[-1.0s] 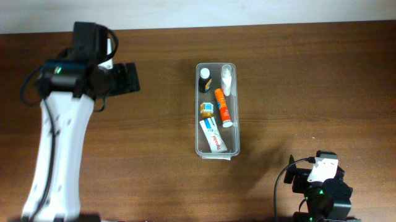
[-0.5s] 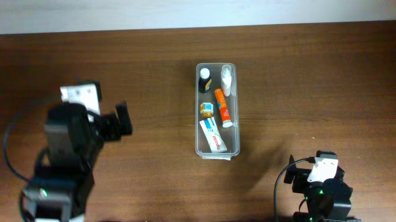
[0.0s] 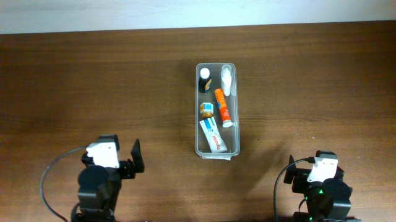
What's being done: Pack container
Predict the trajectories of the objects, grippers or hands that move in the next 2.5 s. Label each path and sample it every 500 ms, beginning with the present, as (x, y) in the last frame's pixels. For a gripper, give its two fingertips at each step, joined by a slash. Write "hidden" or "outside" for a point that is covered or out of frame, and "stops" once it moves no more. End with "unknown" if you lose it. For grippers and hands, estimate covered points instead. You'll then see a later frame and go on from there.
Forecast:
robot's left gripper: (103, 143)/(137, 140) (110, 149)/(141, 147) stops

